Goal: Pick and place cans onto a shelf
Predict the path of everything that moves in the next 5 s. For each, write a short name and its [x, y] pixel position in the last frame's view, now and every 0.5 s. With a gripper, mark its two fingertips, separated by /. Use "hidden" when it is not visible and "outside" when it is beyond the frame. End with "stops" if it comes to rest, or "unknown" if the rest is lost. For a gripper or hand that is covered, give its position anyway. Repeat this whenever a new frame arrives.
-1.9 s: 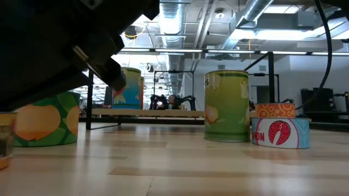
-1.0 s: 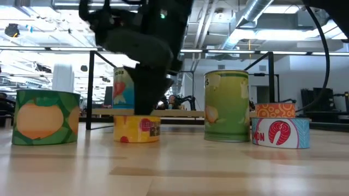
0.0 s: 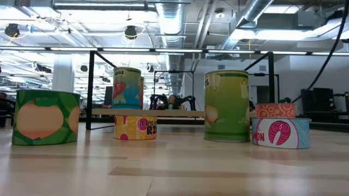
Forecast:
robot's left gripper: outside outside [151, 1]/outside [136, 42]/[135, 39] [114, 34]/[112, 28] [99, 43]/[95, 38] [84, 63]/[78, 59] [71, 74]/[65, 70] [68, 73]/[62, 70] [74, 75]/[68, 72] [75, 75]/[69, 72]
robot's right gripper: outside outside [238, 34]/[239, 33] [220, 50]/[219, 51] [216, 69]/[210, 71] [213, 68]/[206, 72] [215, 63]/[209, 68] [214, 75]/[209, 78] [218, 81]/[213, 84] [213, 75]/[209, 79] [220, 71]/[214, 75]

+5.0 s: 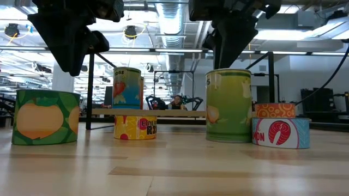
tall green pears can: [228, 106] [228, 106] [228, 106] [228, 106] [222, 105] [210, 97] [198, 88] [185, 80] [181, 81] [179, 84] [177, 87]
light blue salmon can: [281, 133] [281, 133] [281, 133] [281, 133] [282, 133] [285, 133] [288, 133] [291, 133] stops
robot's left gripper: [75, 75]/[69, 72] [75, 75]/[69, 72] [77, 75]/[71, 73] [72, 76]/[66, 73] [65, 79]/[59, 77] [64, 80]/[58, 79] [68, 81]/[62, 79] [60, 89]/[54, 88] [59, 94]/[53, 94] [63, 94]/[57, 94] [64, 94]/[59, 94]
robot's right gripper: [219, 71]/[214, 75] [220, 73]/[215, 77] [219, 73]/[215, 77] [219, 74]/[214, 77] [219, 90]/[214, 92] [222, 94]/[222, 94] [219, 67]/[219, 67] [189, 60]/[189, 60] [181, 62]/[181, 62] [178, 69]/[178, 69] [176, 75]/[176, 75]

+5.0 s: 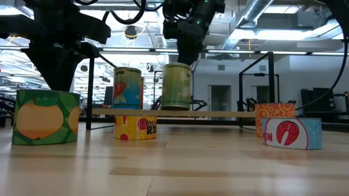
tall green pears can: [177, 87] [178, 88] [178, 88] [176, 88] [164, 89] [160, 89] stops
robot's left gripper: [64, 94]/[59, 94] [64, 94]/[59, 94] [64, 94]/[59, 94] [69, 93]/[64, 94] [70, 93]/[65, 94] [71, 93]/[66, 94] [48, 83]/[42, 85] [54, 51]/[51, 51] [71, 33]/[70, 32] [73, 56]/[73, 56] [87, 57]/[87, 57]
robot's right gripper: [176, 76]/[176, 76] [175, 74]/[176, 75] [191, 54]/[191, 56] [195, 75]/[195, 76] [171, 71]/[172, 72] [176, 73]/[176, 74] [148, 45]/[148, 47] [141, 20]/[142, 22] [140, 29]/[140, 30] [129, 45]/[130, 46] [126, 36]/[126, 37]

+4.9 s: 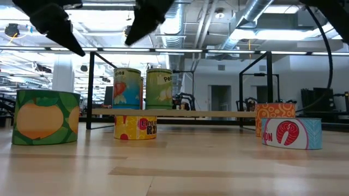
robot's left gripper: [84, 56]/[84, 56] [93, 65]/[93, 65] [91, 65]/[91, 66] [61, 55]/[62, 55] [60, 54]/[61, 54] [60, 54]/[60, 54] [60, 54]/[60, 55] [59, 55]/[59, 55] [49, 55]/[50, 55] stops
robot's right gripper: [126, 43]/[126, 44] [130, 37]/[131, 38] [133, 41]/[133, 41] [135, 65]/[136, 64] [132, 70]/[133, 70] [127, 66]/[128, 66] [126, 66]/[127, 66] stops

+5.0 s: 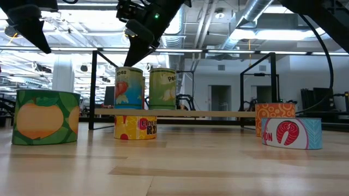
blue tomatoes can: [129, 88] [125, 88] [121, 88] [121, 88] [123, 88] [126, 88] [128, 88] stops
robot's right gripper: [124, 66]/[125, 66] [125, 67]/[126, 67] [123, 75]/[124, 75] [124, 77]/[125, 77] [127, 76]/[128, 76] [129, 73]/[130, 72] [126, 67]/[127, 66] [172, 64]/[172, 63] [177, 59]/[177, 57] [132, 49]/[134, 50] [134, 70]/[135, 70]

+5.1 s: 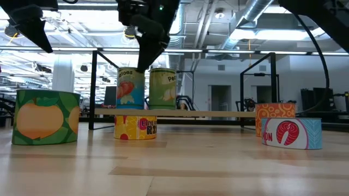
tall green pears can: [162, 89] [162, 89] [162, 89] [162, 89] [162, 89] [162, 89] [161, 89] [160, 89] [156, 89] stops
robot's right gripper: [138, 72]/[139, 72] [139, 73]/[140, 73] [133, 70]/[134, 70] [132, 62]/[134, 62] [177, 64]/[178, 63] [196, 77]/[197, 75] [188, 75]/[189, 74] [174, 73]/[175, 72] [167, 70]/[168, 70] [166, 69]/[167, 69] [220, 36]/[219, 37]

